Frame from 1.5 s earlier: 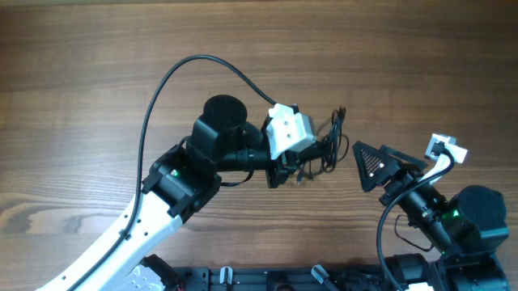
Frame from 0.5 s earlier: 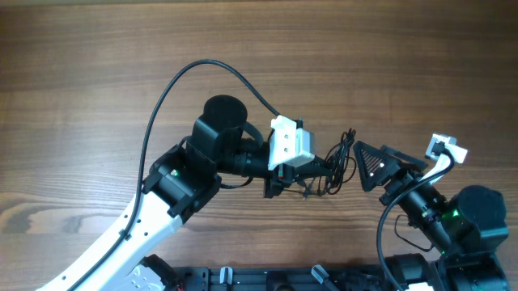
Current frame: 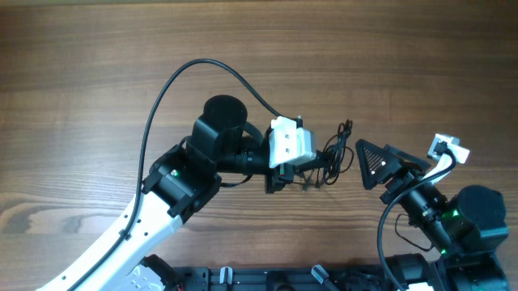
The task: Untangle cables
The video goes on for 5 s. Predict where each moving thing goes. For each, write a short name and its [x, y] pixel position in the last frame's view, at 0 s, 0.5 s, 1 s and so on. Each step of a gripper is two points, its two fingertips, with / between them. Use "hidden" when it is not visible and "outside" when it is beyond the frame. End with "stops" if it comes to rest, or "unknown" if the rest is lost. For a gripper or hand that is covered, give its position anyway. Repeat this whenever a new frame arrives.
tangled black cables: [331, 158] [338, 158] [345, 158] [354, 155] [362, 142] [369, 125] [358, 117] [351, 135] [341, 157] [322, 152] [305, 132]
robot's left gripper: [331, 161]/[331, 161] [320, 140]/[320, 141] [330, 156]/[330, 156] [334, 177]/[334, 178] [326, 109]/[340, 161] [352, 119]/[369, 170] [355, 124]/[355, 125] [338, 136]/[338, 136] [335, 155]/[335, 161] [319, 131]/[319, 132] [283, 99]/[283, 99]
robot's right gripper: [360, 142]/[384, 147] [355, 136]/[385, 142] [350, 140]/[396, 114] [359, 135]/[359, 134] [387, 121]/[387, 121] [384, 121]/[384, 122] [379, 124]/[385, 130] [372, 121]/[420, 107] [345, 144]/[379, 108] [355, 133]/[356, 132] [382, 98]/[393, 94]

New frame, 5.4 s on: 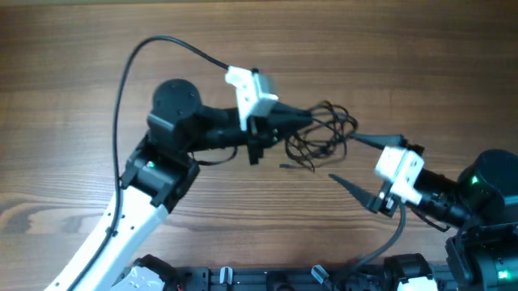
tangled black cables: [319, 137] [335, 157] [329, 165] [322, 156] [320, 153] [320, 152] [312, 146] [312, 135] [306, 106] [301, 95] [323, 114]
robot's left gripper: [310, 116]/[311, 117] [342, 151]/[342, 151] [339, 138]/[339, 139] [317, 130]/[317, 130] [308, 124]/[308, 125] [306, 125]/[306, 125] [296, 127]/[296, 127] [274, 112]/[274, 112] [281, 91]/[281, 91] [295, 76]/[295, 76] [313, 106]/[313, 106]
robot's right gripper: [330, 173]/[348, 136] [335, 169]/[348, 138] [338, 159]/[338, 159] [341, 140]/[341, 140] [344, 133]/[344, 133] [345, 129]/[345, 128] [346, 127]/[347, 127] [359, 114]/[359, 113] [407, 126]/[407, 126] [393, 117]/[424, 143] [347, 137]/[387, 96]

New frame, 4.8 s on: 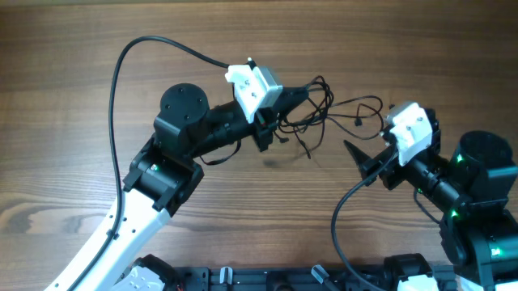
tangled black cables: [320, 113] [329, 116] [323, 112] [324, 129] [352, 141] [356, 121] [348, 124] [331, 122] [329, 129] [329, 137] [330, 134]
robot's left gripper: [306, 92]/[306, 92] [309, 99]/[309, 99] [285, 73]/[285, 73] [317, 99]/[317, 99] [334, 95]/[350, 150] [313, 91]/[340, 111] [330, 97]/[340, 104] [325, 97]/[325, 97] [331, 113]/[331, 113] [337, 124]/[337, 124] [327, 108]/[327, 108]
robot's right gripper: [347, 141]/[389, 109] [363, 118]/[363, 117] [421, 107]/[440, 119] [336, 130]/[376, 95] [353, 113]/[353, 113] [367, 87]/[367, 87] [356, 96]/[356, 96] [346, 110]/[372, 95] [338, 136]/[366, 103] [334, 136]/[348, 114] [346, 124]/[346, 123]

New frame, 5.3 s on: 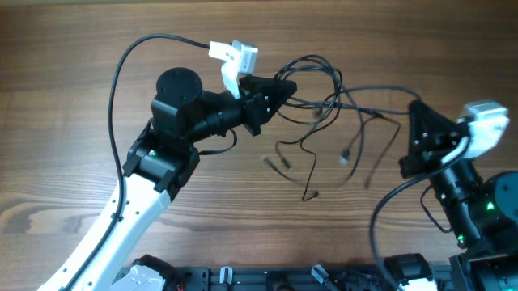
tangled black cables: [328, 118] [327, 126] [326, 134] [337, 133] [349, 133] [345, 138] [342, 144] [335, 155] [329, 142] [330, 149] [322, 146]
robot's left gripper: [294, 85]/[294, 85] [288, 71]/[288, 71] [320, 110]/[320, 110] [336, 108]/[337, 159] [301, 81]/[323, 112] [288, 72]/[313, 106] [315, 88]/[332, 133] [334, 115]/[335, 118] [322, 103]/[322, 103] [336, 121]/[336, 121] [326, 102]/[326, 102]
robot's right gripper: [418, 102]/[418, 102] [453, 126]/[471, 160] [351, 141]/[394, 115] [371, 116]/[371, 116] [384, 98]/[384, 98] [367, 111]/[367, 111] [367, 111]/[367, 111] [355, 125]/[355, 125] [337, 149]/[374, 113] [360, 122]/[381, 102] [368, 117]/[369, 117]

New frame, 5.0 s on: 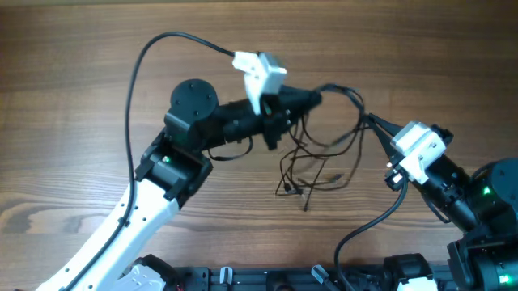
tangled black cables: [321, 145] [327, 118] [340, 132] [315, 153] [304, 164] [311, 174] [322, 184] [314, 156] [309, 124] [322, 122] [320, 124]
robot's left gripper: [321, 97]/[321, 97] [284, 78]/[284, 78] [293, 100]/[298, 117] [288, 90]/[299, 137] [284, 102]/[295, 148] [305, 144]/[305, 146] [314, 167]/[314, 167] [316, 151]/[316, 152] [282, 84]/[282, 84] [307, 94]/[307, 94] [313, 110]/[313, 110]
robot's right gripper: [368, 117]/[368, 117] [425, 94]/[425, 94] [433, 95]/[433, 95] [360, 118]/[360, 118] [347, 139]/[347, 139] [341, 163]/[341, 162] [366, 111]/[383, 95] [379, 102]/[432, 89] [369, 105]/[418, 96] [354, 81]/[401, 65] [353, 61]/[401, 46]

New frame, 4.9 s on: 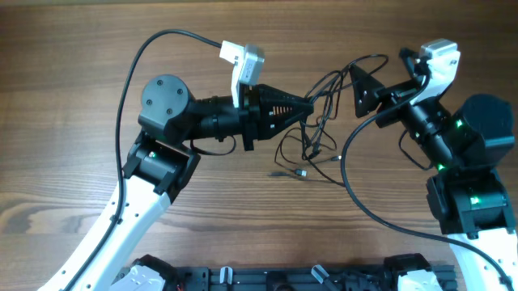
tangled black cables: [320, 124] [320, 123] [312, 131] [297, 134] [282, 137] [285, 158] [303, 178] [303, 178] [308, 162] [309, 163] [309, 166]
robot's left gripper: [312, 107]/[313, 107] [308, 106]/[308, 106] [309, 134]/[309, 134] [263, 129]/[263, 130] [260, 113]/[260, 113] [275, 133]/[275, 134] [313, 154]/[313, 154] [316, 147]/[316, 147] [300, 109]/[300, 111] [291, 85]/[291, 124] [300, 104]/[301, 127]
robot's right gripper: [353, 66]/[400, 51] [347, 64]/[392, 46] [355, 56]/[398, 44] [401, 47]/[457, 52] [338, 122]/[378, 96] [331, 163]/[366, 107] [329, 172]/[344, 135] [332, 157]/[332, 156] [345, 132]/[345, 132] [342, 136]/[342, 136] [341, 137]/[341, 136]

